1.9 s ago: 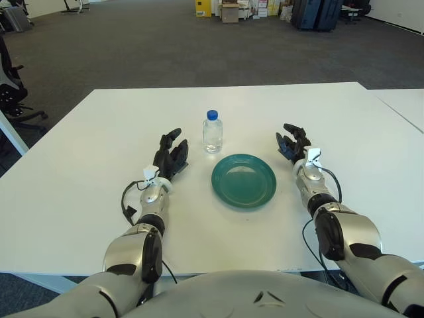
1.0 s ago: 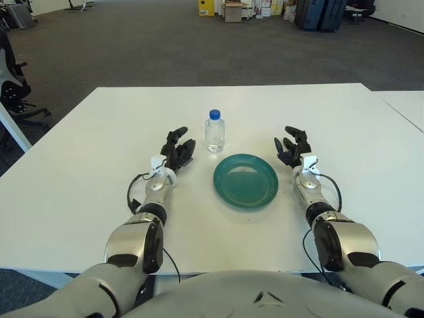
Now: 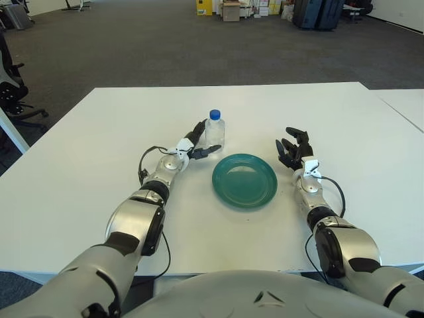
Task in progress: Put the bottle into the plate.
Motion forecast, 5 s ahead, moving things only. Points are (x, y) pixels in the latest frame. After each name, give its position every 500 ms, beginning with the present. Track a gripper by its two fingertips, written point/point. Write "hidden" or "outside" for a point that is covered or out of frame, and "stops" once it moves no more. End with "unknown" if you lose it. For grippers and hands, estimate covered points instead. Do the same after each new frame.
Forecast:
clear water bottle with blue cap: (215, 133) (216, 133) (221, 132) (227, 131) (230, 131) (232, 134) (235, 136) (234, 136) (234, 135) (232, 136) (231, 114)
left gripper: (221, 146)/(207, 120) (221, 148)/(208, 121) (229, 137)/(214, 116) (238, 130)/(222, 115) (242, 127)/(229, 116) (245, 131)/(231, 120) (245, 135)/(232, 122) (243, 137)/(234, 124) (243, 136)/(235, 123) (240, 137)/(231, 123) (240, 119)/(230, 100)
right gripper: (276, 140)/(287, 129) (277, 141)/(287, 129) (279, 142)/(286, 131) (284, 141)/(287, 133) (291, 140)/(289, 136) (293, 139)/(291, 138) (294, 139)/(292, 138) (301, 138)/(291, 136) (307, 138)/(292, 134) stops

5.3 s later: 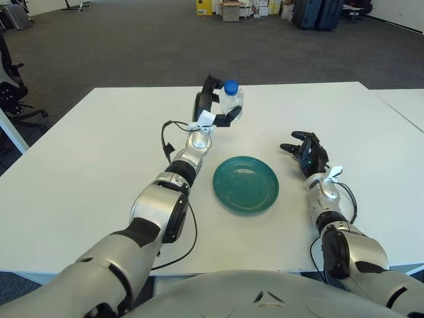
clear water bottle with blue cap: (231, 101) (234, 94) (236, 105) (241, 131) (239, 144) (240, 149) (239, 150) (238, 152) (238, 157) (237, 162) (238, 163)
left gripper: (240, 108)/(229, 86) (244, 107)/(233, 79) (246, 119)/(237, 90) (248, 144)/(243, 117) (245, 155)/(242, 128) (245, 159)/(242, 132) (243, 160)/(240, 133) (242, 160)/(239, 133) (241, 161)/(237, 134) (240, 164)/(237, 135) (240, 165)/(237, 137)

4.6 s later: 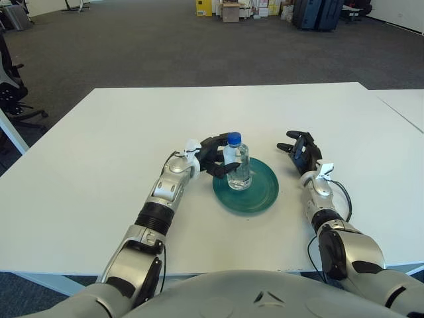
left gripper: (239, 164)/(237, 136) (240, 166)/(237, 137) (240, 171)/(241, 142) (240, 174)/(245, 143) (238, 166)/(249, 133) (234, 160)/(245, 127) (221, 135)/(226, 105) (200, 115)/(197, 98) (189, 125)/(187, 115) (189, 136)/(187, 125) (193, 140)/(191, 129)

